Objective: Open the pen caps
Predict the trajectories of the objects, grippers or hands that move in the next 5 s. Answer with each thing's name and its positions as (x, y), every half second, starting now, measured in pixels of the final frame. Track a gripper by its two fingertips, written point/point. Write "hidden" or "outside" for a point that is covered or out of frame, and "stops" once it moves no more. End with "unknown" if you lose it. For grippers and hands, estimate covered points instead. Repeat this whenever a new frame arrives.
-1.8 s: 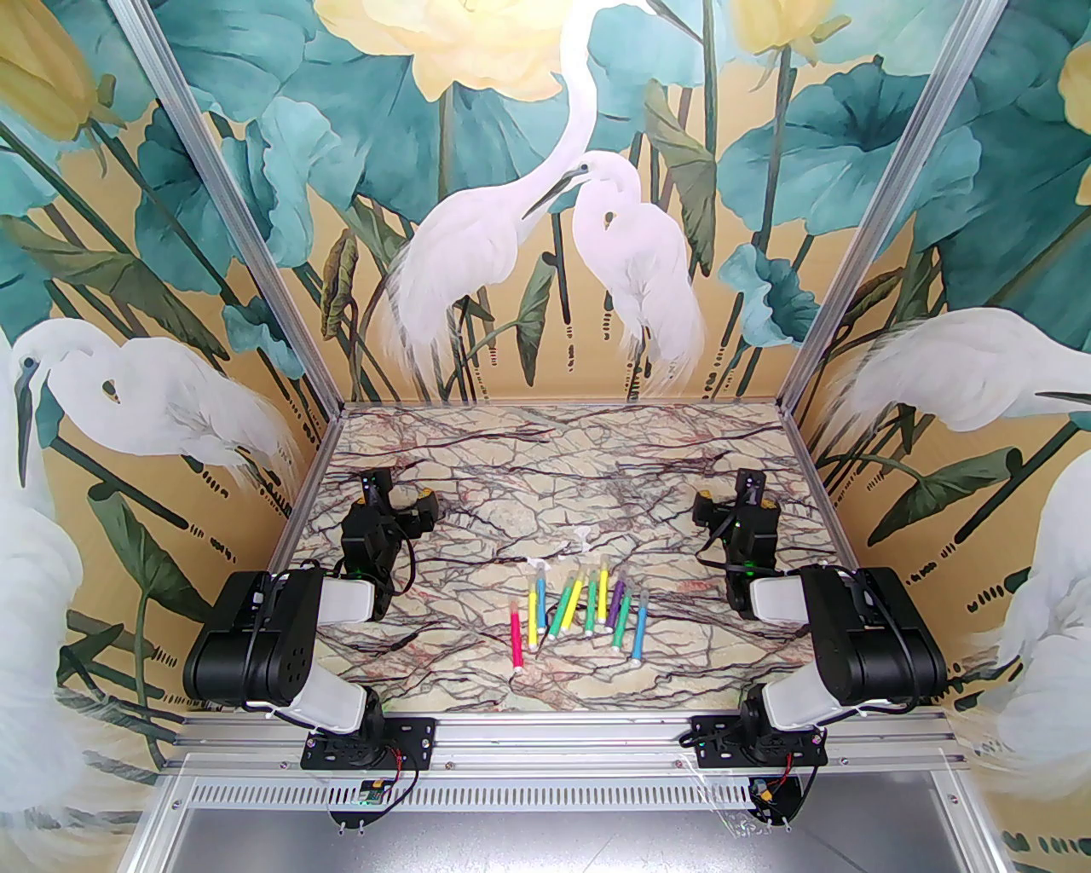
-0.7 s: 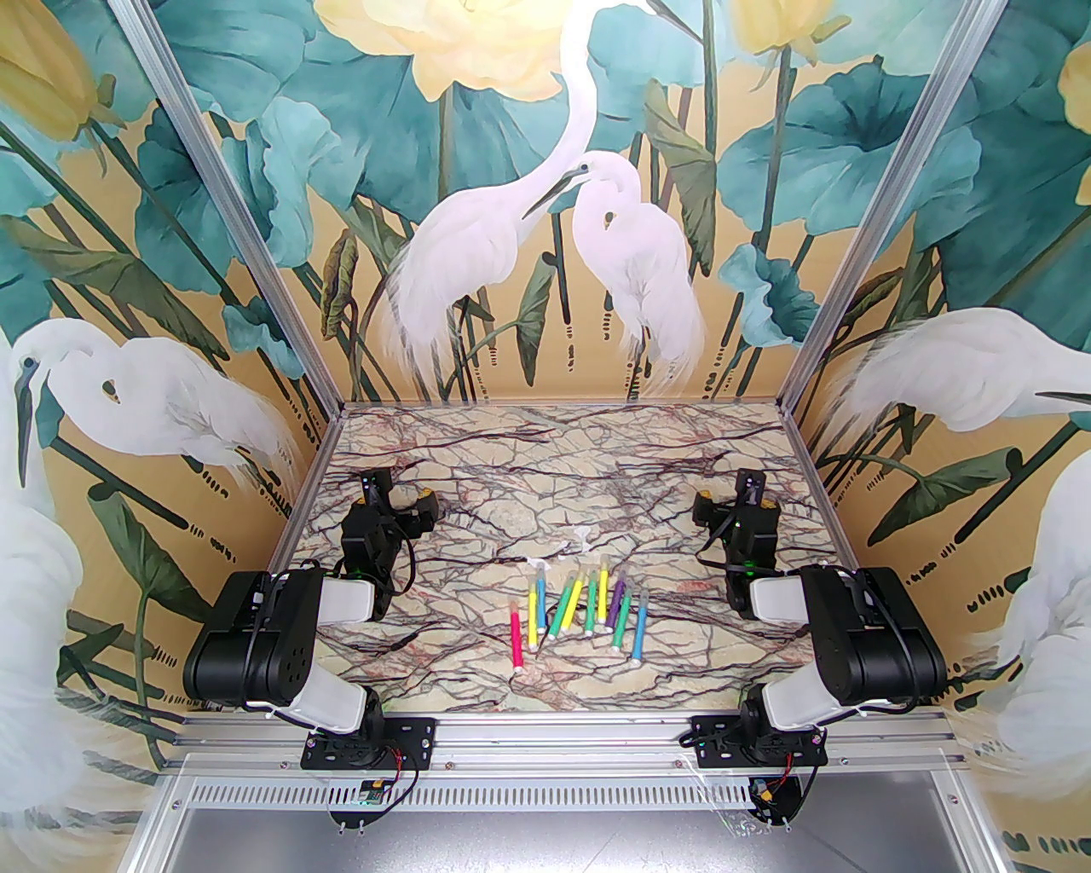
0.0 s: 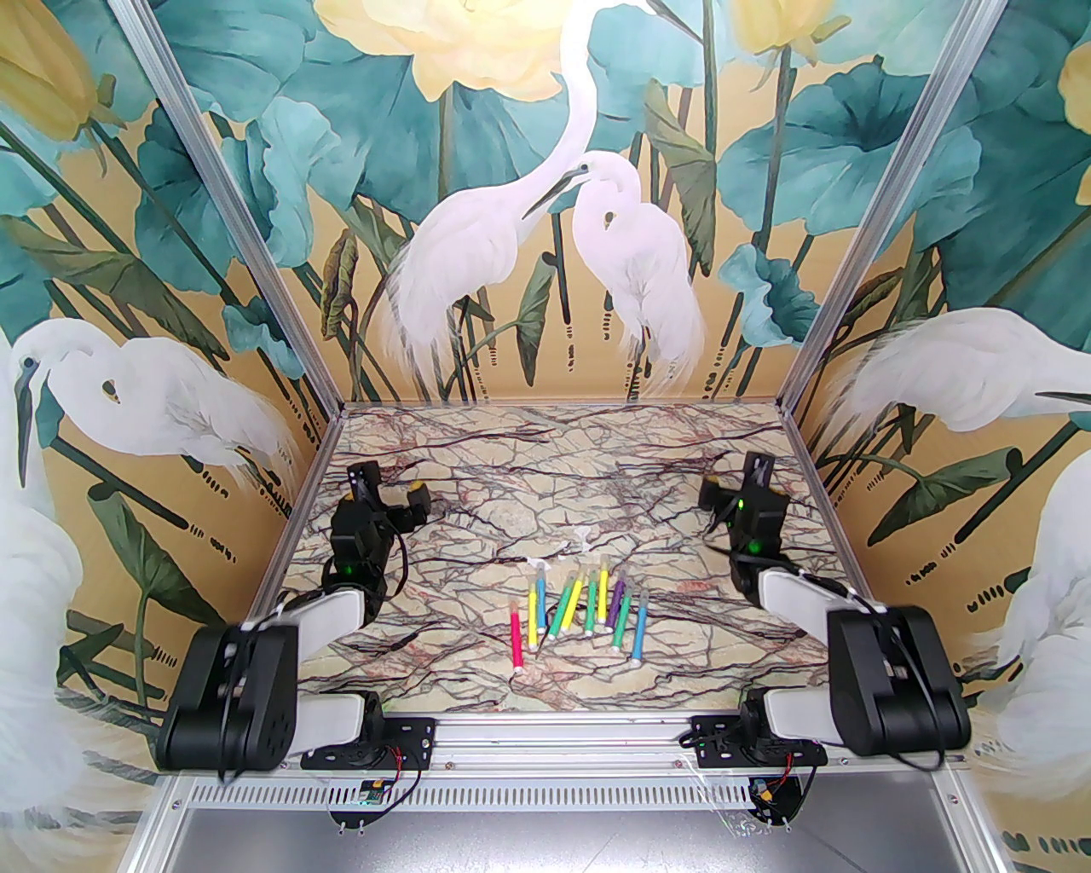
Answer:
left gripper: (418, 484)/(423, 488) (435, 486)/(442, 489) (467, 496)/(474, 498) (472, 498)/(479, 501) (481, 503)/(488, 506) (485, 507)/(491, 510) stops
right gripper: (704, 484)/(711, 481) (677, 491)/(685, 484) (653, 542)/(665, 537) (638, 600)/(653, 598) (631, 616)/(649, 616) (630, 624)/(649, 624) (630, 631)/(650, 631) (632, 634)/(651, 634) (635, 634)/(650, 634) (637, 634)/(648, 634) (641, 624)/(652, 624)

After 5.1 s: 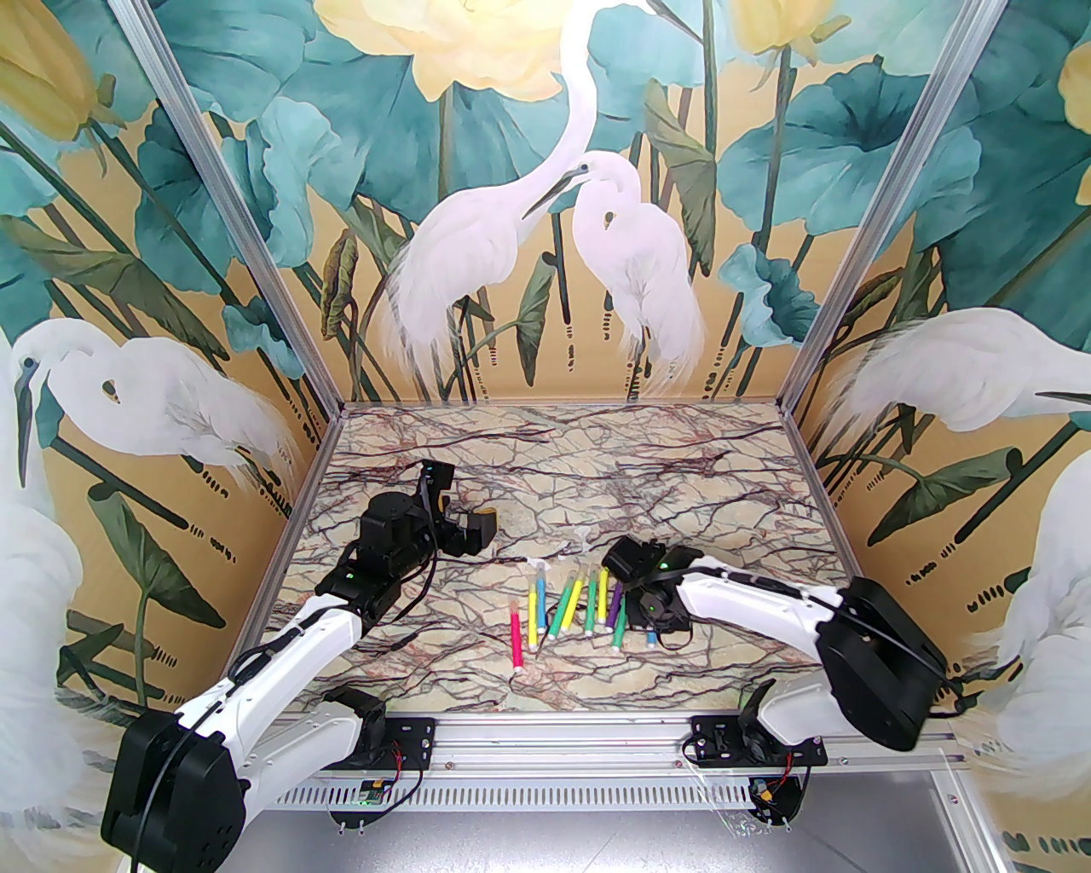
blue highlighter pen: (648, 617) (641, 583) (620, 552) (605, 546) stops
clear pen cap: hidden hidden (612, 517) (593, 511) (585, 511) (584, 511) (583, 510) (583, 510) (584, 509) (586, 508) (580, 500)
left gripper: (488, 510)/(494, 513) (498, 505)/(503, 511) (527, 506)/(525, 515) (556, 513)/(552, 518) (581, 510)/(578, 517) (584, 509)/(580, 515) (586, 507)/(583, 514) (588, 506)/(585, 513) (587, 505)/(586, 511) (587, 506)/(587, 511) (581, 498)/(581, 503)
right gripper: (643, 621)/(653, 621) (636, 588)/(646, 587) (615, 559)/(626, 556) (602, 552)/(612, 549) stops

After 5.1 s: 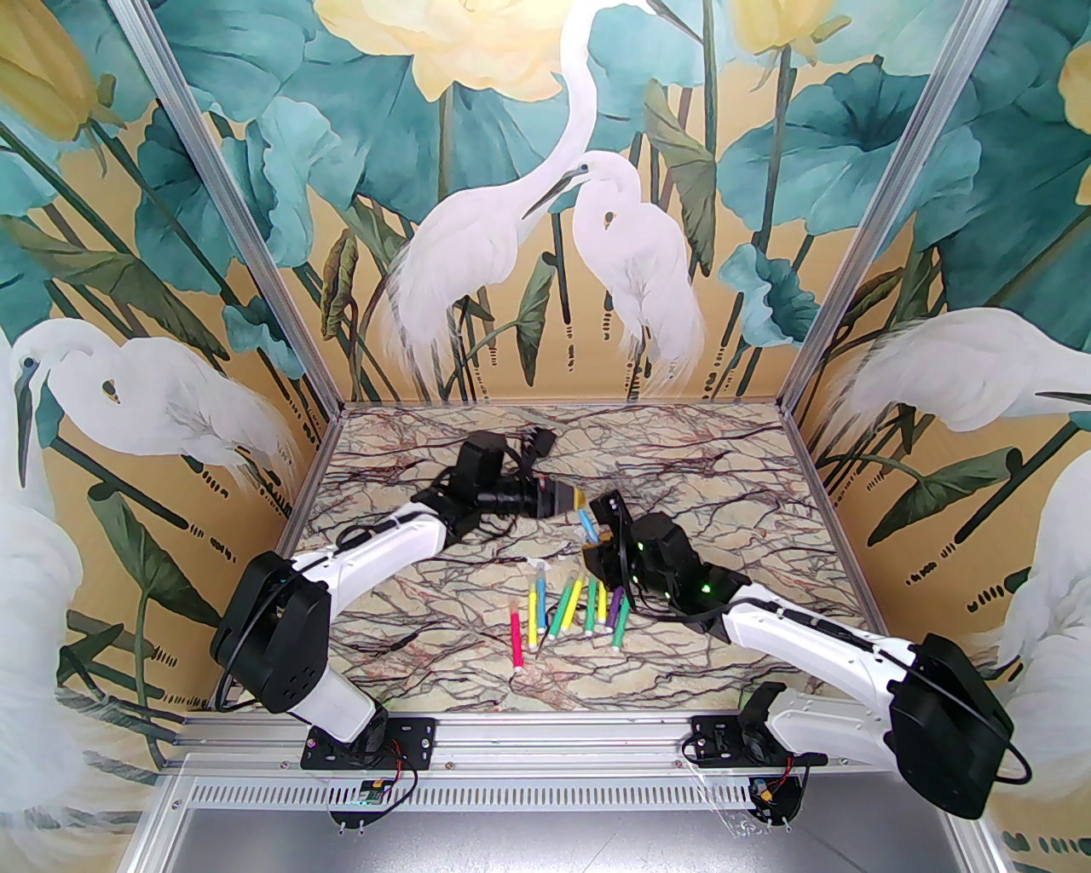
blue highlighter pen: (598, 540) (609, 561) (652, 507) (682, 483) hidden (699, 492) stops
clear pen cap: (578, 498) (547, 462) hidden hidden hidden hidden hidden hidden hidden hidden hidden
left gripper: (580, 496)/(580, 501) (549, 459)/(549, 465) (492, 477)/(492, 482) (456, 491)/(456, 496) (452, 502)/(452, 508) (454, 505)/(454, 510) (454, 503)/(456, 510) (453, 500)/(458, 511) (455, 497)/(462, 511) (460, 495)/(467, 509) (465, 494)/(472, 507)
right gripper: (595, 551)/(605, 547) (603, 568)/(614, 563) (646, 516)/(657, 513) (681, 487)/(691, 486) (690, 485)/(701, 485) (694, 492)/(704, 492) (692, 495)/(705, 495) (690, 496)/(707, 496) (681, 508)/(701, 508) (661, 539)/(680, 539) (640, 569)/(659, 569)

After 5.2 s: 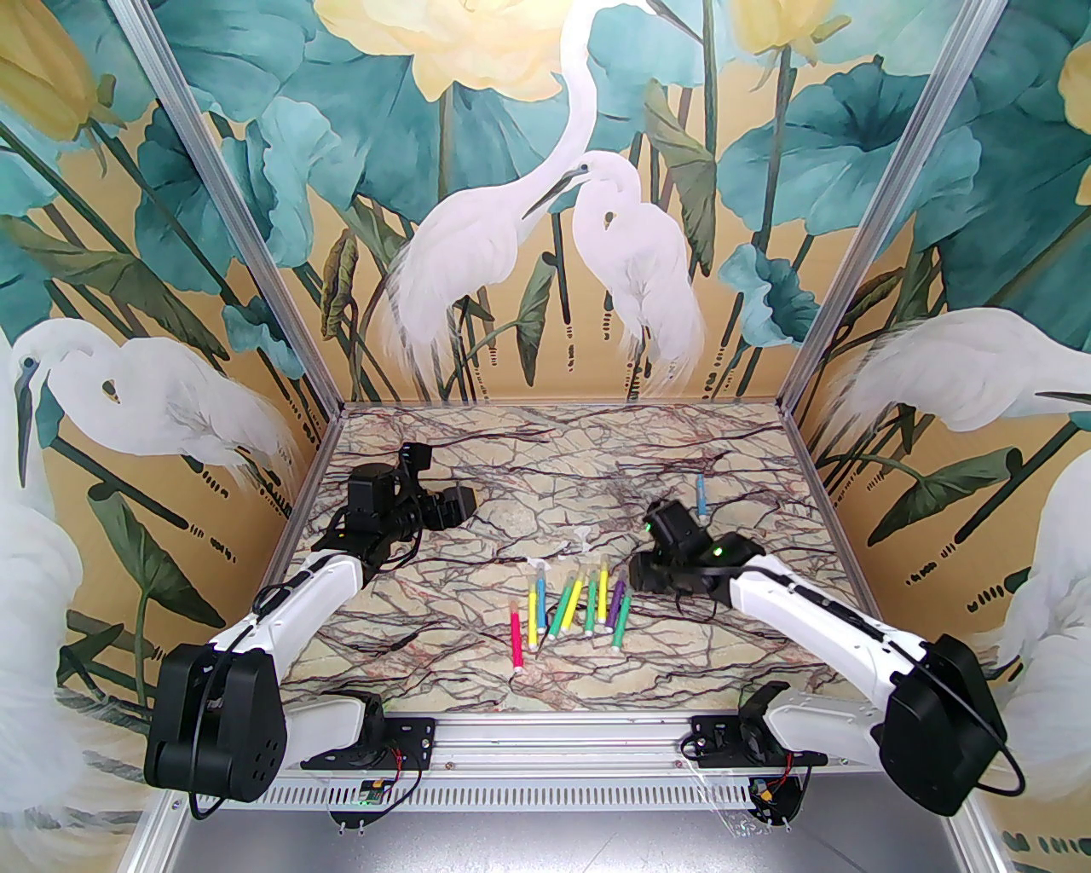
green highlighter pen: (622, 621) (622, 621) (623, 621) (623, 622) (624, 622) (628, 620) (635, 601) (619, 570) (602, 554) (594, 552) (593, 552)
clear pen cap: (629, 590) hidden hidden hidden hidden hidden hidden (602, 525) (588, 520) stops
left gripper: (467, 493)/(474, 506) (467, 489)/(474, 502) (467, 488)/(474, 501) (467, 488)/(474, 501) (467, 488)/(474, 501) (468, 488)/(475, 502) (479, 490)/(483, 504) (529, 497)/(527, 507) (563, 506)/(558, 513) (580, 513)/(575, 518) (588, 515)/(583, 520)
right gripper: (632, 581)/(651, 581) (615, 611)/(636, 611) (613, 620)/(632, 620) (614, 623)/(632, 623) (616, 626)/(632, 626) (623, 623)/(633, 623) (630, 604)/(640, 604) (614, 573)/(624, 571) (598, 559)/(608, 555) (591, 556)/(601, 552) (589, 555)/(599, 552)

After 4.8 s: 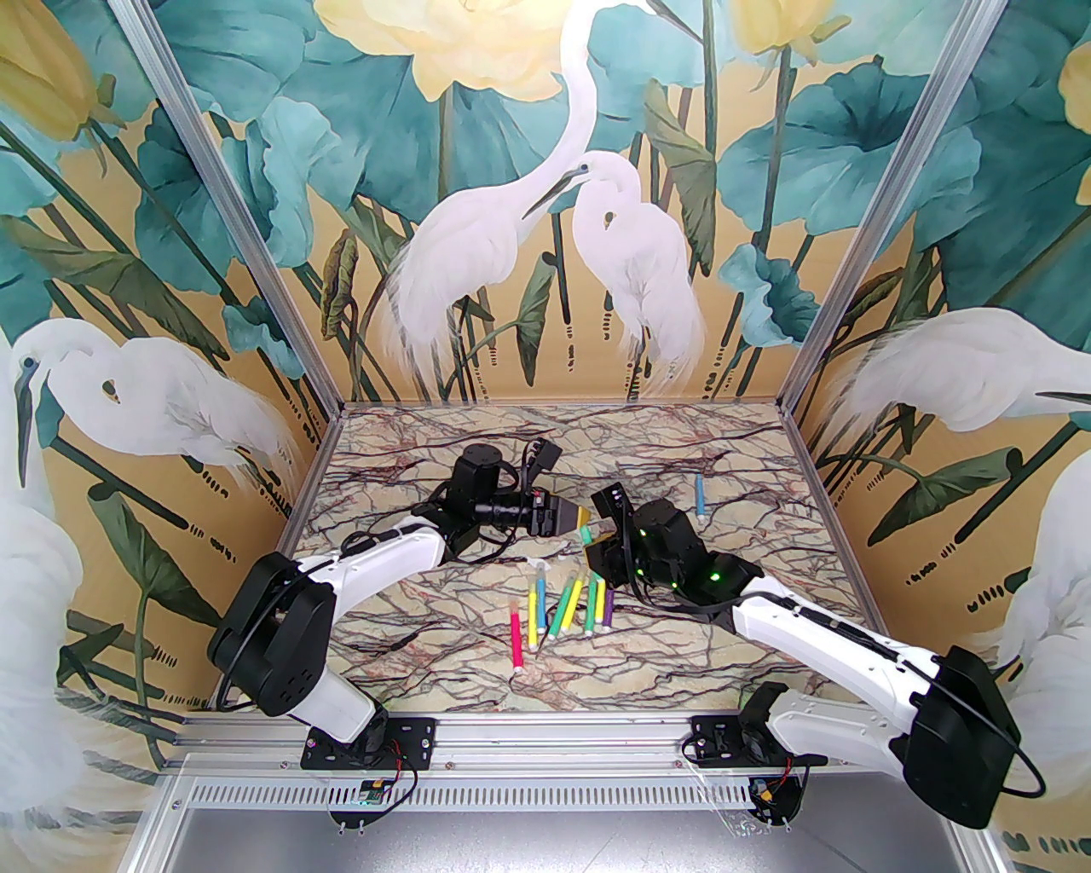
green highlighter pen: (593, 552) (592, 552) (592, 551) (593, 549) (595, 547) (598, 545) (601, 558) (618, 563) (654, 518) (686, 487) (689, 493)
clear pen cap: (581, 518) (581, 518) (581, 518) (583, 517) (582, 513) (582, 509) (561, 477) (535, 464) hidden hidden hidden
left gripper: (588, 515)/(583, 520) (587, 515)/(584, 520) (587, 515)/(584, 520) (586, 514)/(586, 519) (586, 511)/(586, 516) (586, 507)/(586, 512) (565, 475)/(565, 480) (536, 463)/(536, 468) (498, 489)/(498, 495) (480, 507)/(480, 512) (476, 512)/(476, 517)
right gripper: (590, 556)/(600, 552) (588, 554)/(599, 551) (587, 553)/(597, 549) (588, 551)/(598, 548) (590, 550)/(600, 546) (593, 548)/(603, 544) (596, 564)/(606, 559) (613, 567)/(623, 563) (649, 525)/(659, 522) (679, 490)/(689, 488) (683, 493)/(693, 493)

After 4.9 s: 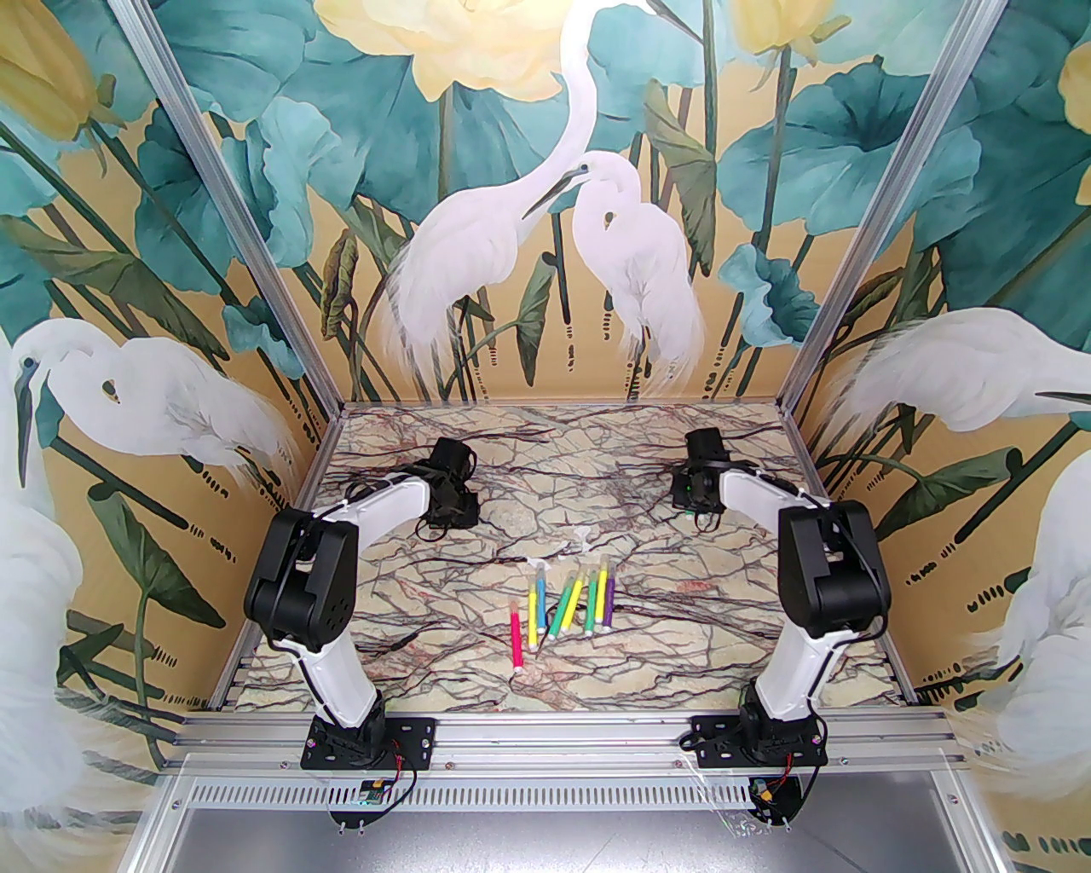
right gripper: (682, 493)/(692, 493) (686, 492)/(697, 492) (683, 494)/(695, 494) (680, 494)/(698, 494) (674, 497)/(692, 497) (661, 508)/(679, 506) (653, 530)/(670, 530) (627, 559)/(644, 559) (623, 574)/(640, 573) (619, 589)/(636, 588) (615, 604)/(632, 602)

